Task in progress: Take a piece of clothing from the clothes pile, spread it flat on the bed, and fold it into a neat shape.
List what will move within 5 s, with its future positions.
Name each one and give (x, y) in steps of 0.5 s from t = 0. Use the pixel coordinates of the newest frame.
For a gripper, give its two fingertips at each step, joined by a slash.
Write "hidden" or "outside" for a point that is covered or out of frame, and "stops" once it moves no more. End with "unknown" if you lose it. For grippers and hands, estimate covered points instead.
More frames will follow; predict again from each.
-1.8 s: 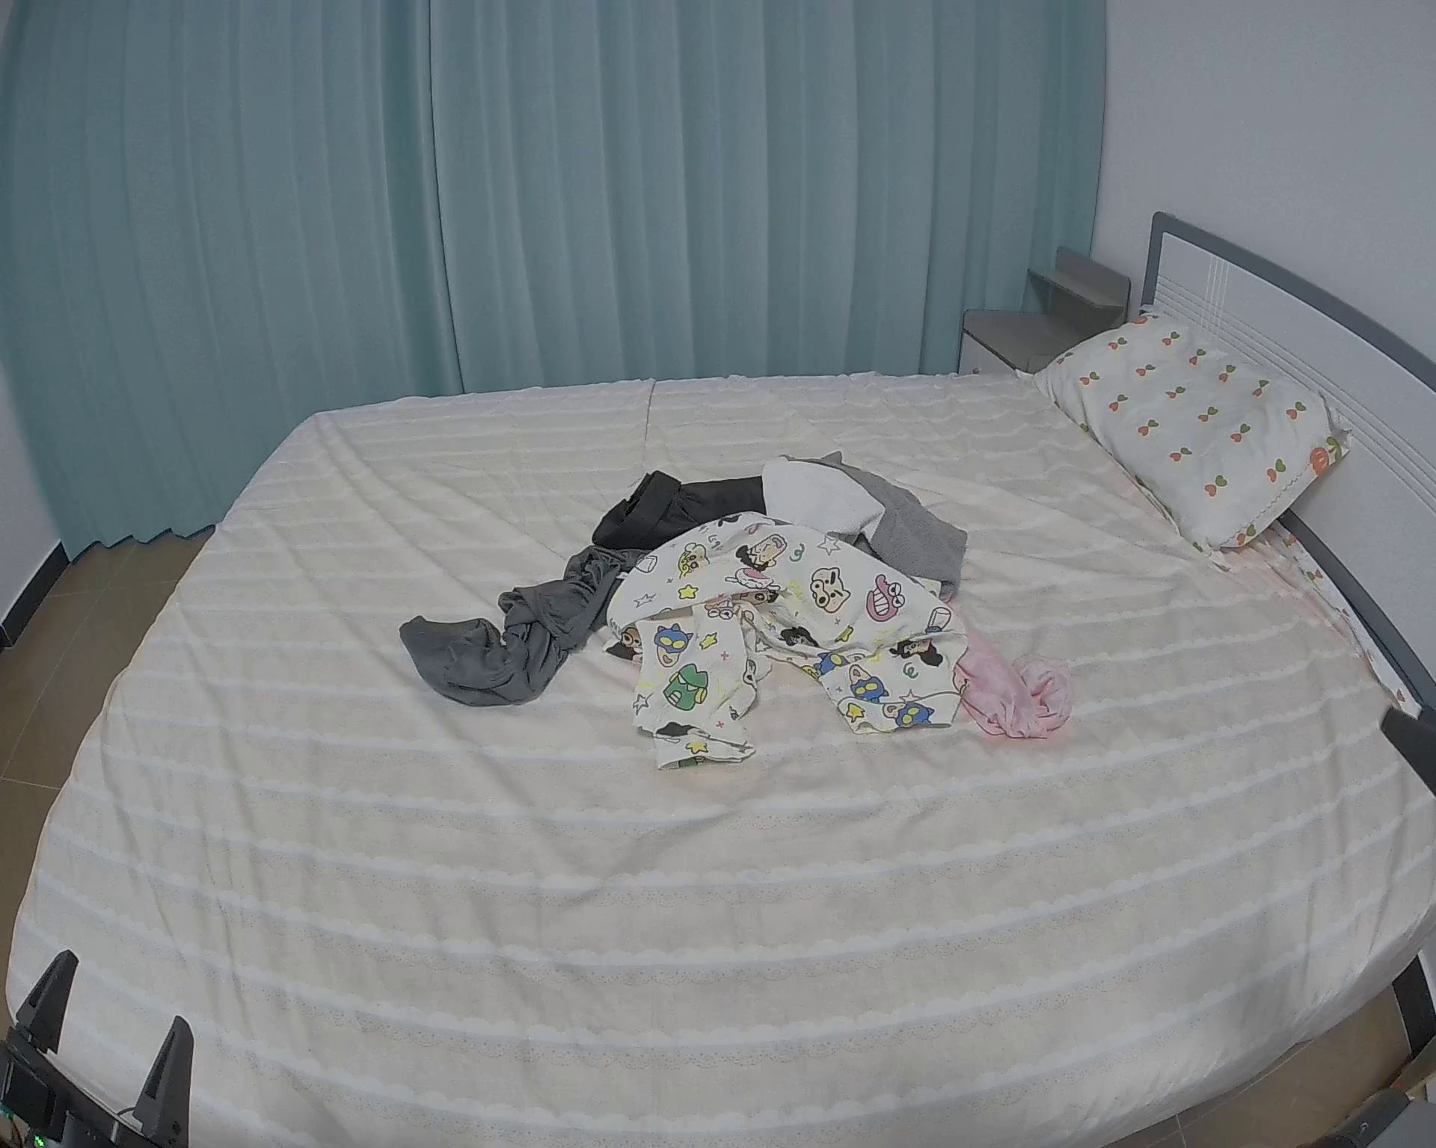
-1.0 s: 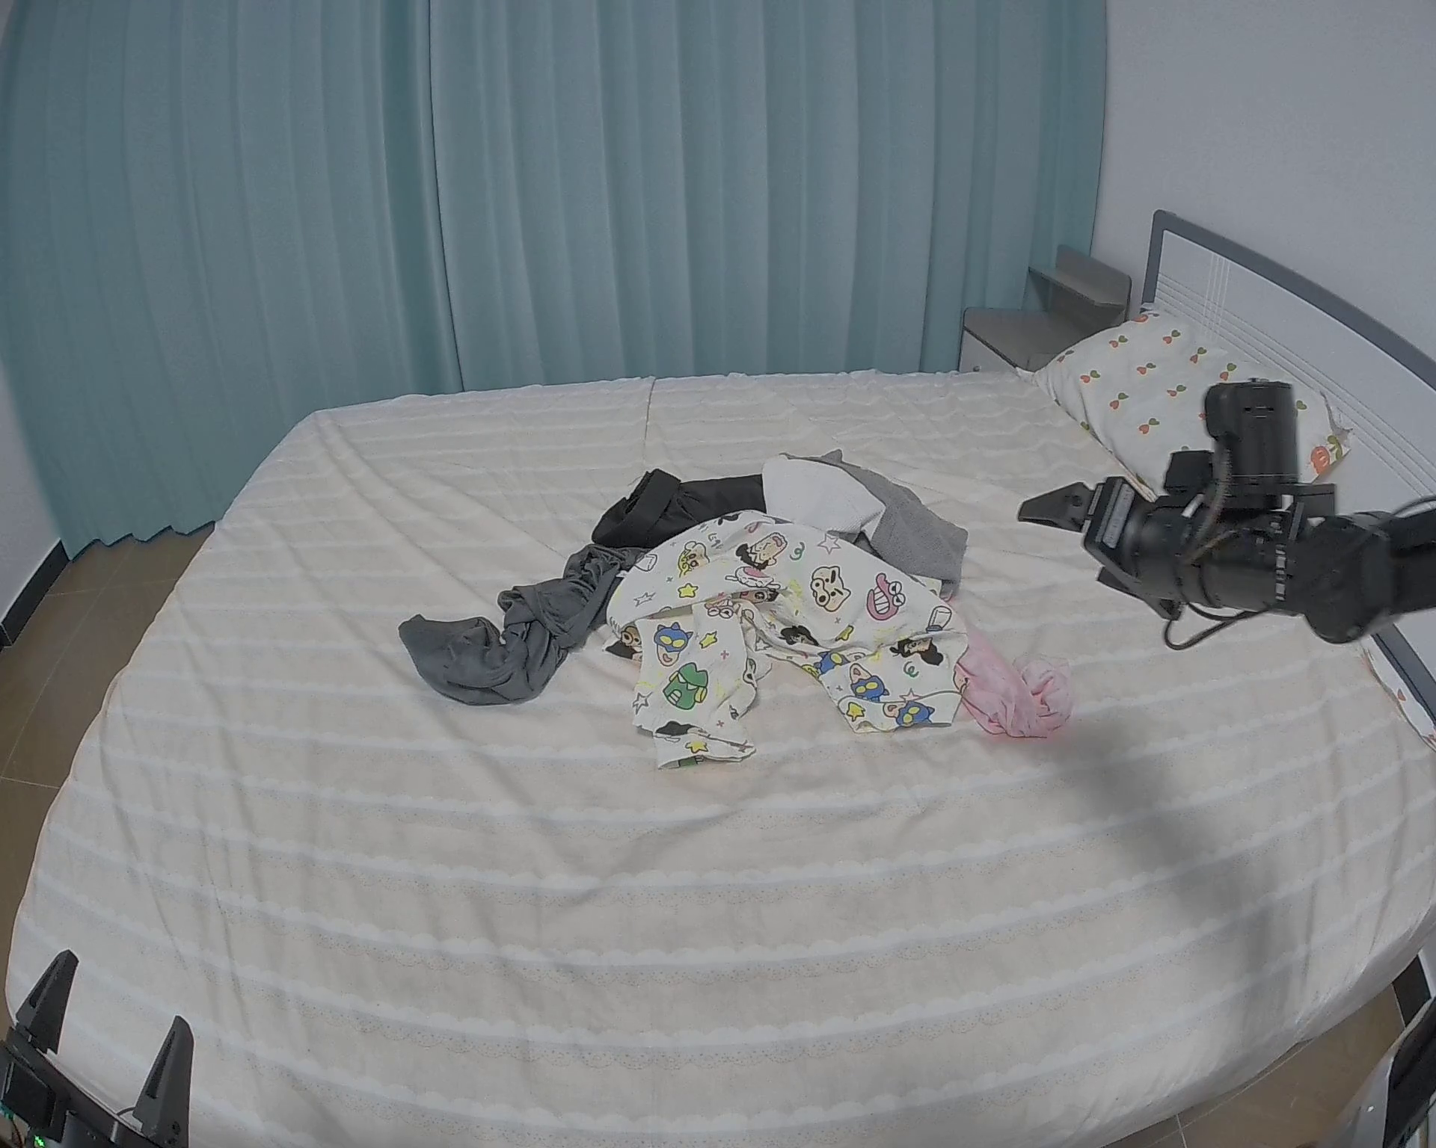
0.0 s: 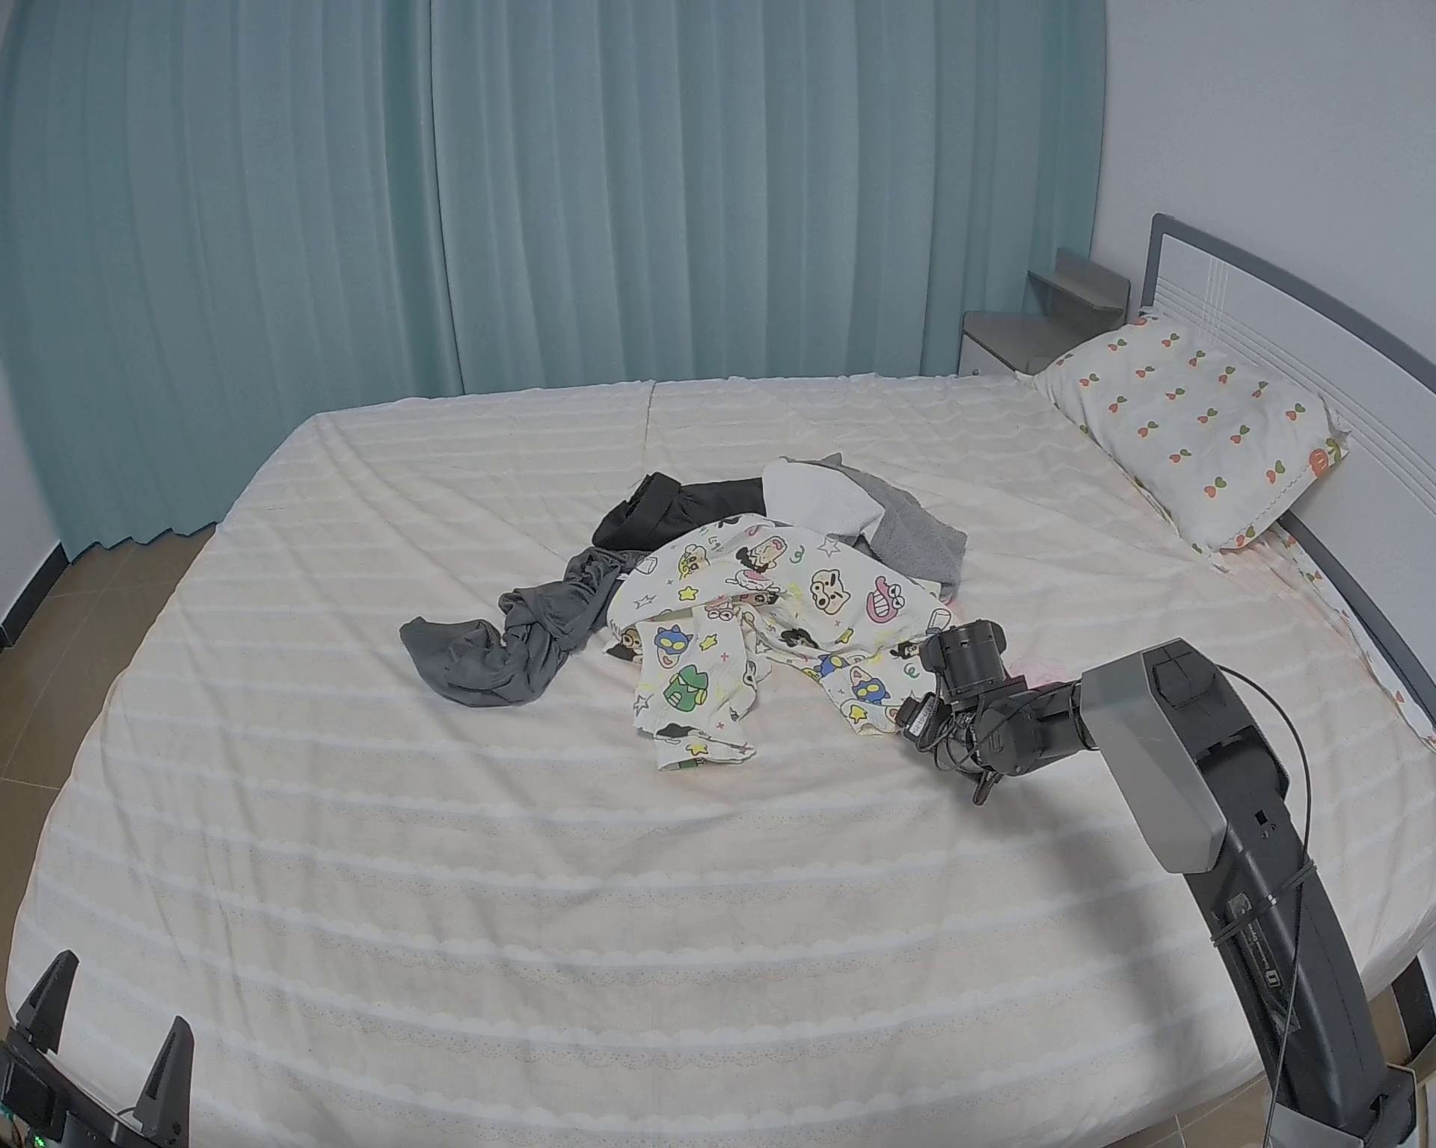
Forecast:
white cartoon-print pajama shirt: (779, 626) (779, 626) (779, 626) (780, 626) (785, 632) (794, 647) (804, 663) (826, 726) stops
robot's right gripper: (902, 744)/(970, 787) (909, 642)/(971, 694) (909, 673)/(966, 718) (935, 717)/(938, 720) (939, 633)/(942, 635) (940, 649)/(944, 651) (963, 778)/(967, 779) (989, 931)/(998, 931) (957, 888)/(1037, 894) (942, 880)/(1020, 887) (928, 876)/(934, 877)

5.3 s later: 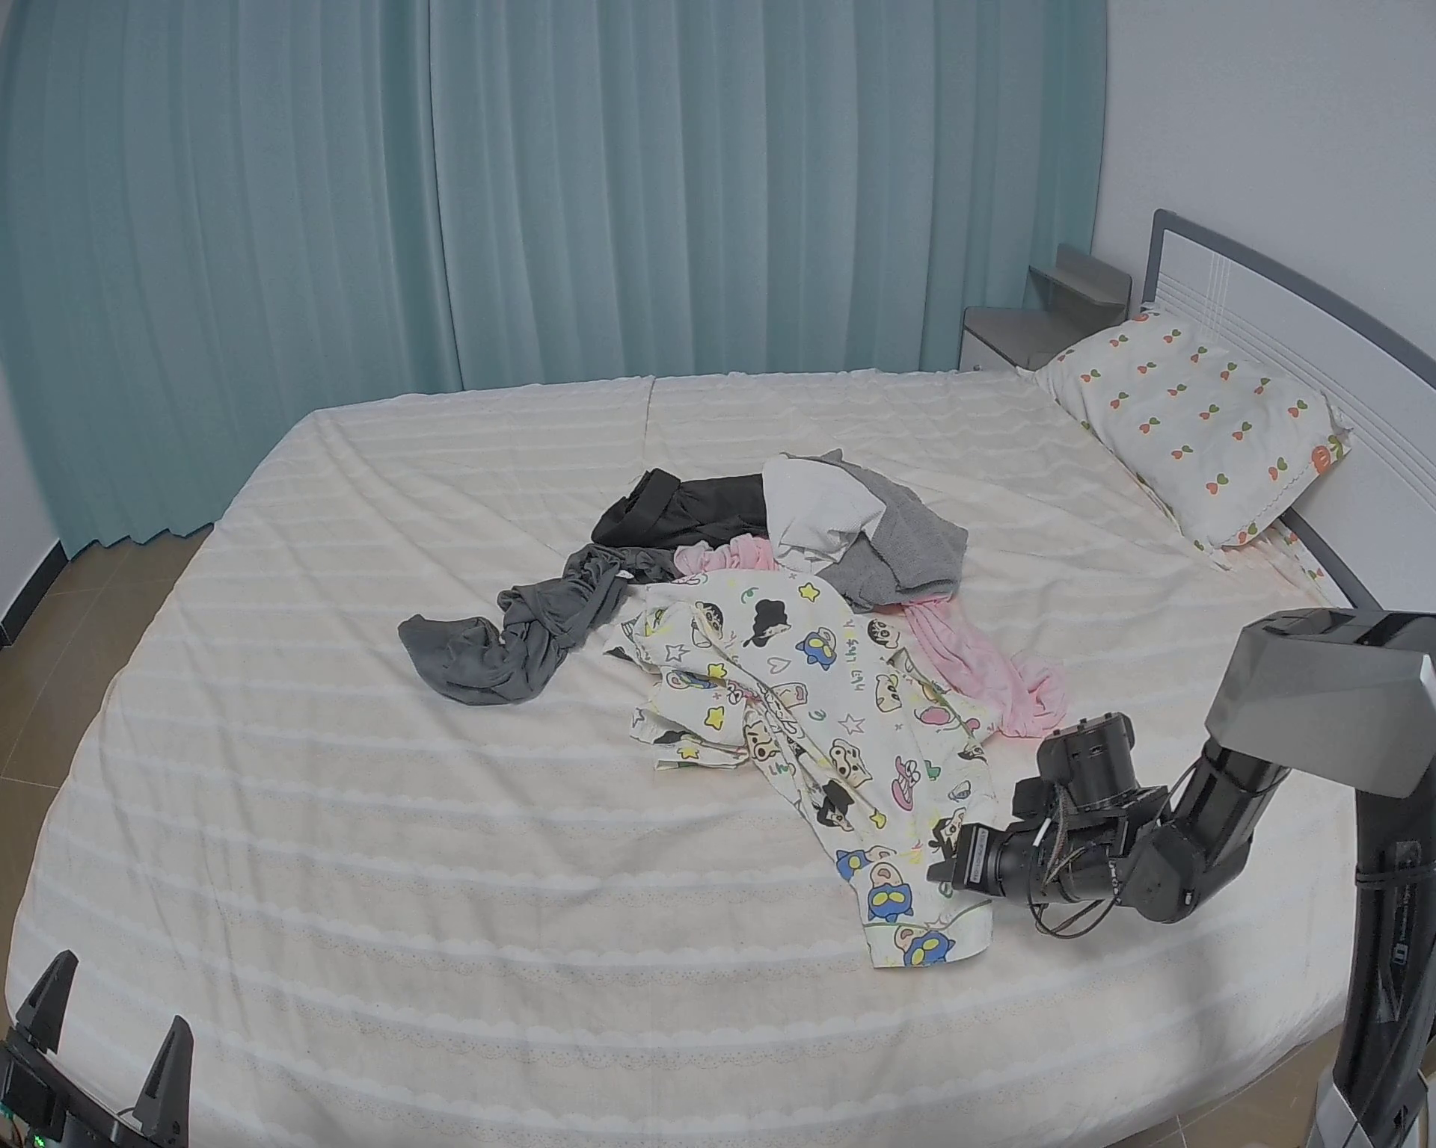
white cartoon-print pajama shirt: (821, 729) (829, 736) (844, 739) (868, 738) (869, 725) (856, 714) (852, 711) (848, 709) (856, 726) (864, 744) (819, 703)
robot's left gripper: (76, 957)/(181, 1020) (73, 955)/(180, 1019) (32, 798)/(128, 883) (294, 706)/(408, 784) (606, 818)/(727, 878) (648, 888)/(767, 934) (646, 921)/(758, 962) (671, 921)/(781, 952) (729, 929)/(735, 930) (663, 841)/(668, 841) (453, 544)/(458, 542)
robot's right gripper: (931, 867)/(934, 869) (936, 777)/(939, 779) (934, 668)/(935, 670) (934, 543)/(935, 546) (913, 370)/(914, 376) (847, 382)/(848, 388) (865, 382)/(866, 387) (849, 370)/(851, 376) (834, 369)/(836, 375) (944, 429)/(946, 433) (1082, 508)/(1084, 512)

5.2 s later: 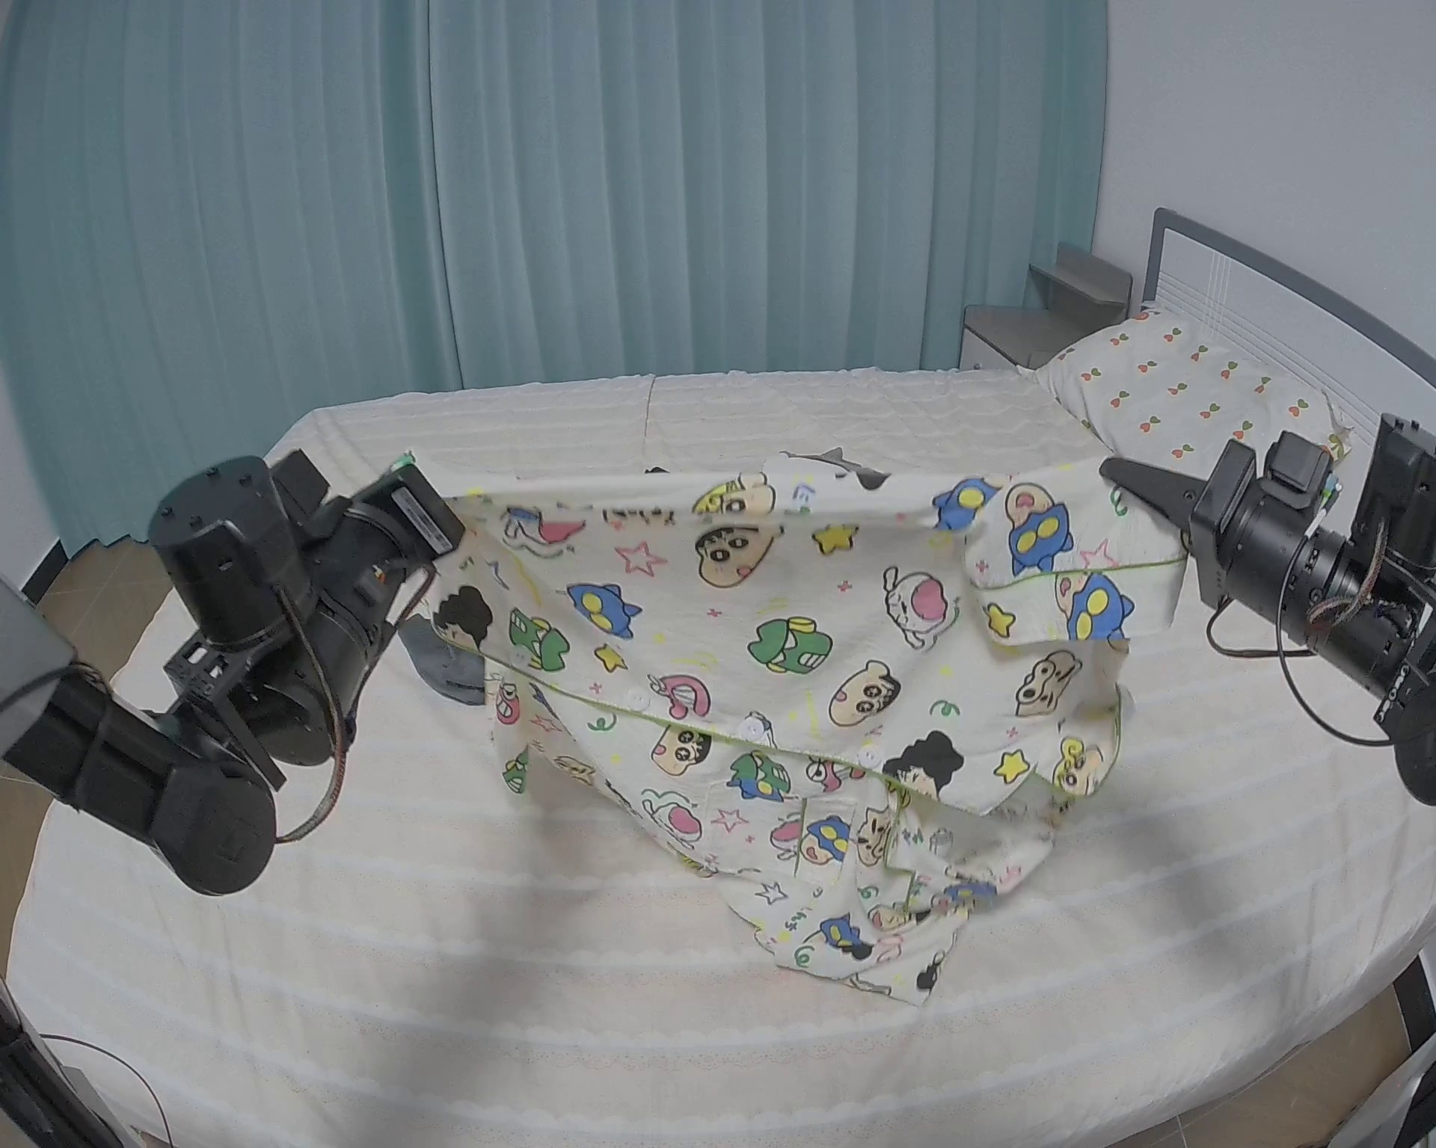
white cartoon-print pajama shirt: (801, 686) (770, 651) (779, 700) (769, 684) (752, 680) (735, 676) (710, 686) (701, 694) (705, 684) (718, 677) (797, 776)
robot's left gripper: (392, 451)/(396, 448) (353, 458)/(357, 454) (370, 521)/(374, 518) (351, 512)/(355, 508) (307, 493)/(311, 489) (268, 491)/(272, 488) (230, 504)/(234, 502) (221, 503)/(226, 500) (223, 505)/(228, 502) (216, 501)/(220, 499) (229, 630)/(234, 629)
robot's right gripper: (1118, 444)/(1119, 448) (1151, 434)/(1151, 439) (1124, 465)/(1125, 470) (1122, 460)/(1122, 464) (1126, 459)/(1127, 464) (1114, 474)/(1114, 478) (1105, 481)/(1107, 485) (1101, 494)/(1102, 498) (1107, 490)/(1108, 494) (1163, 482)/(1163, 485) (1266, 452)/(1263, 454)

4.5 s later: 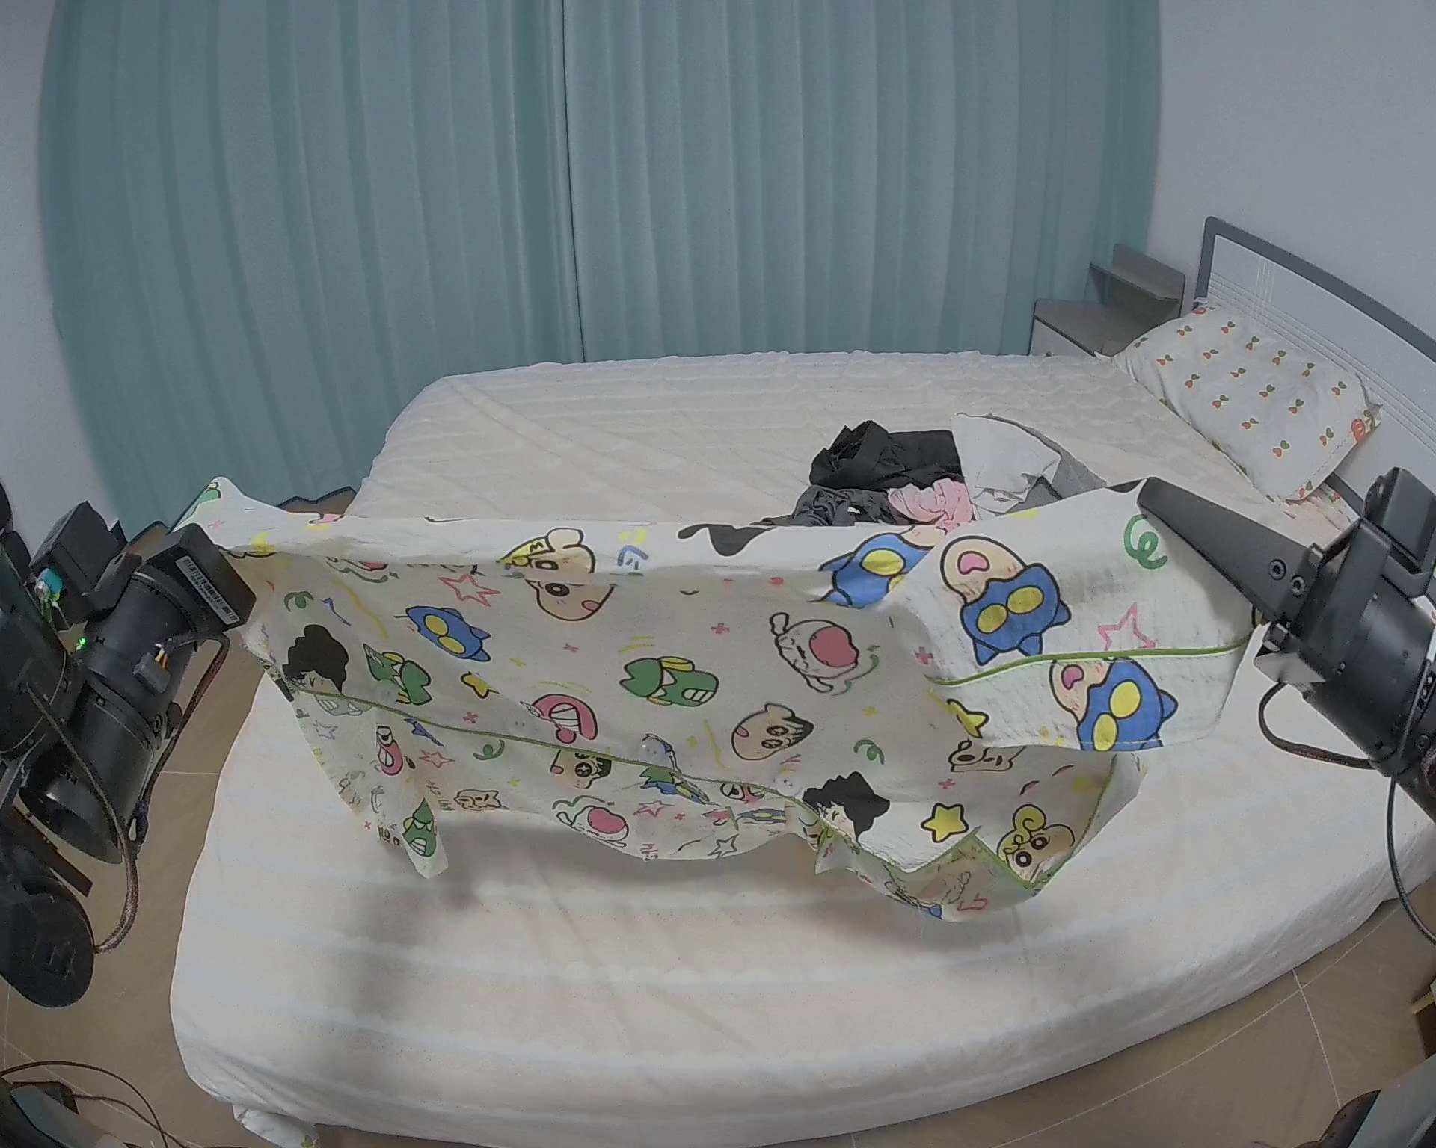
white cartoon-print pajama shirt: (718, 677) (797, 776) (790, 865) (787, 889) (784, 913) (781, 937) (784, 880) (767, 899) (731, 924) (720, 942) (716, 928)
robot's left gripper: (216, 501)/(220, 499) (229, 630)/(234, 629) (147, 601)/(150, 601) (141, 634)/(143, 635) (131, 667)/(133, 667) (254, 681)/(258, 679) (377, 685)/(382, 683) (467, 678)/(472, 676) (512, 683)/(516, 681) (508, 728)/(526, 720) (442, 743)/(516, 696)
robot's right gripper: (1163, 482)/(1163, 485) (1266, 452)/(1263, 454) (1380, 536)/(1372, 536) outside outside (1270, 567)/(1266, 569) (1137, 514)/(1137, 517) (1023, 532)/(1026, 535) (952, 606)/(955, 609) (910, 646)/(935, 663) (927, 628)/(972, 693)

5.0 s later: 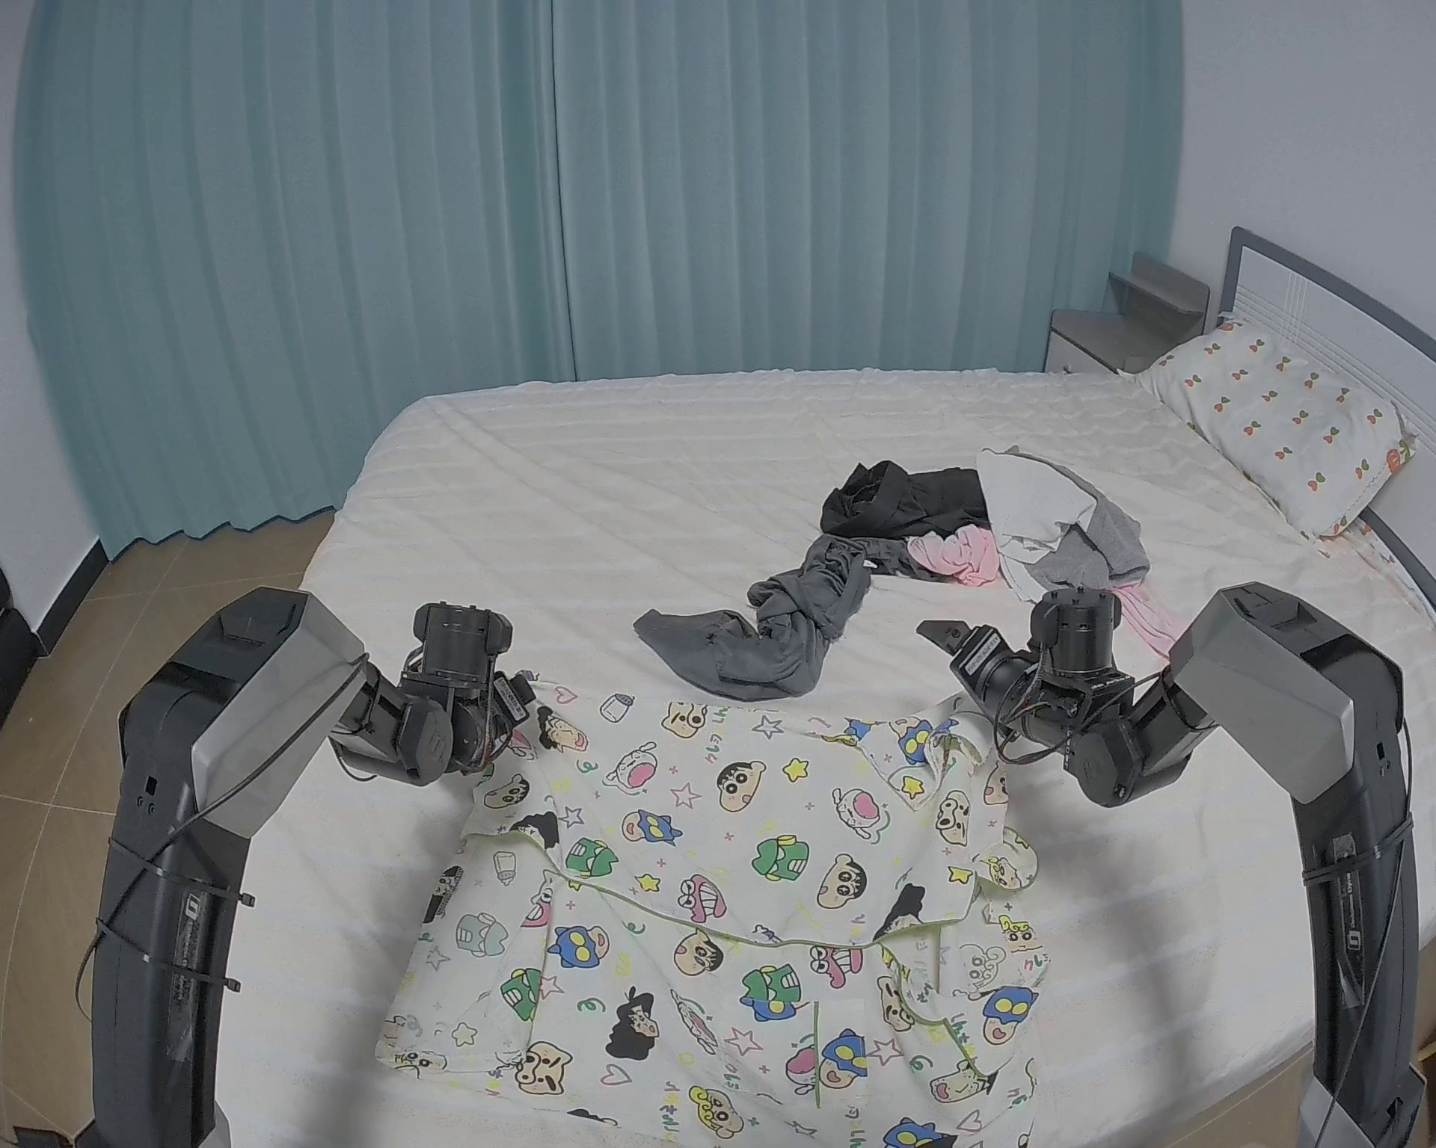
robot's left gripper: (442, 743)/(516, 696) (411, 754)/(479, 701) (430, 785)/(488, 709) (453, 793)/(495, 703) (453, 802)/(494, 713) (451, 805)/(491, 716) (451, 809)/(492, 720) (452, 814)/(493, 726) (453, 818)/(494, 730) (459, 812)/(497, 725) (467, 817)/(503, 730)
robot's right gripper: (927, 628)/(972, 693) (939, 633)/(973, 714) (964, 680)/(1020, 749) (895, 690)/(960, 763) (890, 718)/(955, 785) (924, 735)/(927, 738) (922, 626)/(925, 629) (918, 727)/(965, 769) (924, 610)/(986, 676) (934, 608)/(1003, 671) (968, 780)/(1043, 819)

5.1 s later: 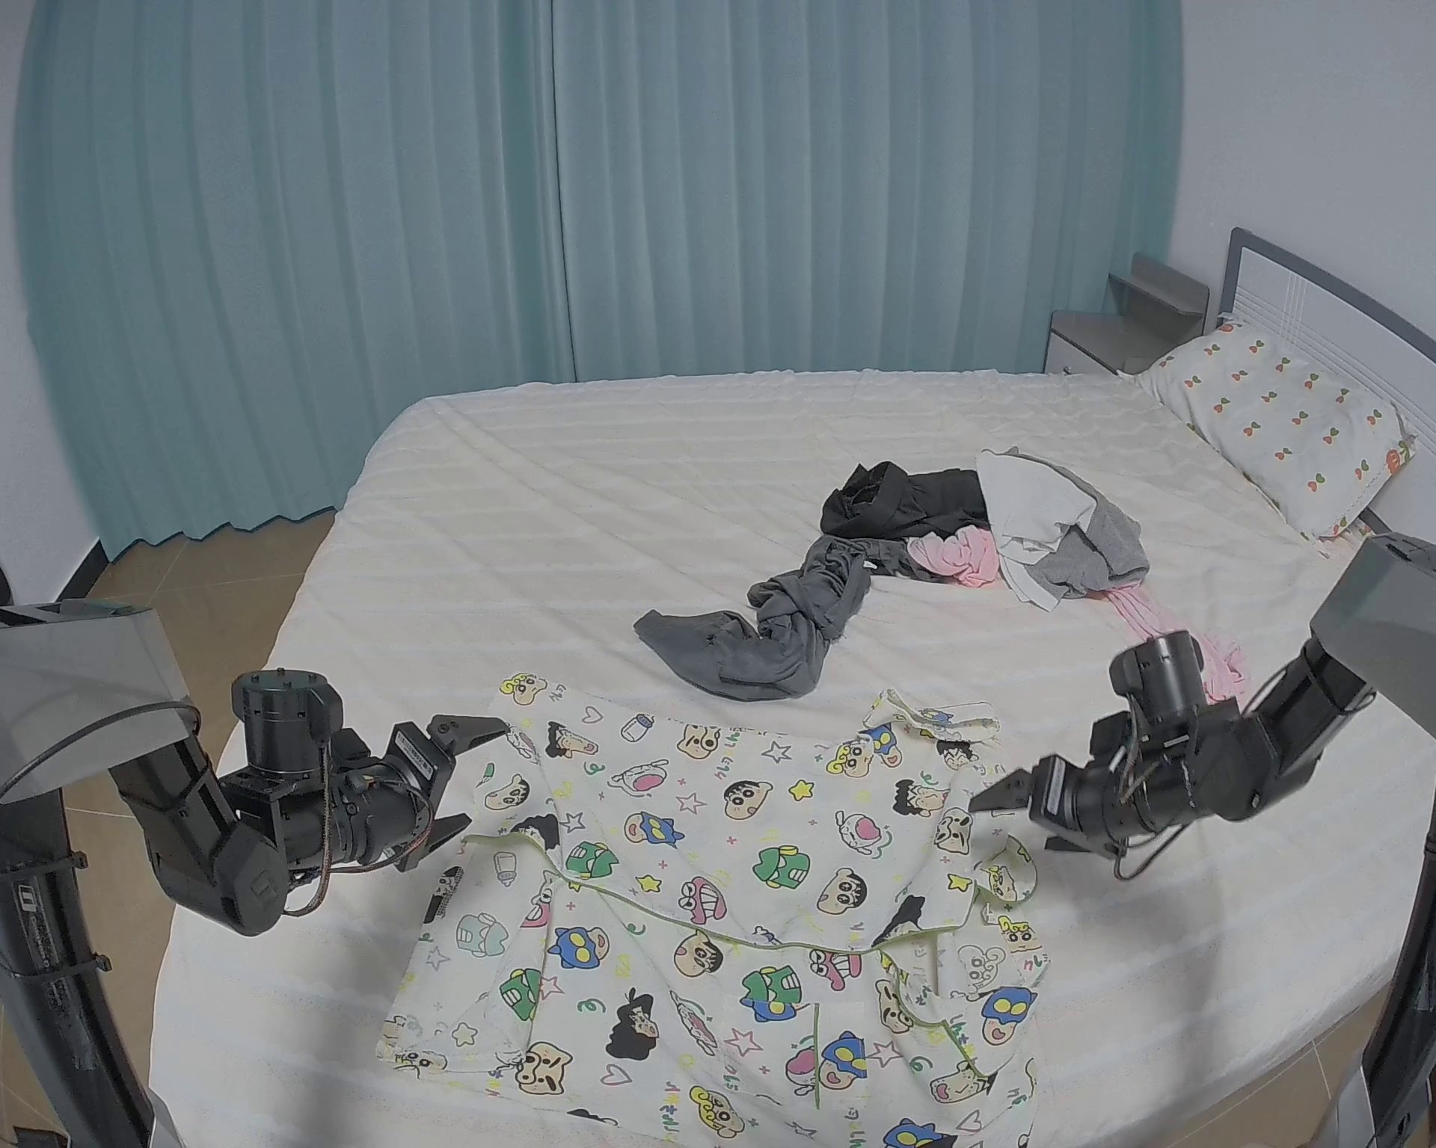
white cartoon-print pajama shirt: (718, 924) (718, 924) (718, 924) (718, 924) (718, 924) (727, 925) (736, 927) (744, 929) stops
robot's left gripper: (468, 819)/(504, 732) (474, 828)/(513, 746) (476, 832)/(518, 752) stops
robot's right gripper: (975, 824)/(1047, 857) (1009, 919)/(1073, 925) (1006, 925)/(1079, 921) (976, 927)/(1052, 923) (982, 920)/(1005, 922) (1023, 929)/(1026, 930) (1088, 905)/(1091, 906) (1128, 877)/(1131, 877) (1155, 856)/(1158, 857) (1147, 851)/(1150, 852) (1086, 857)/(1150, 875)

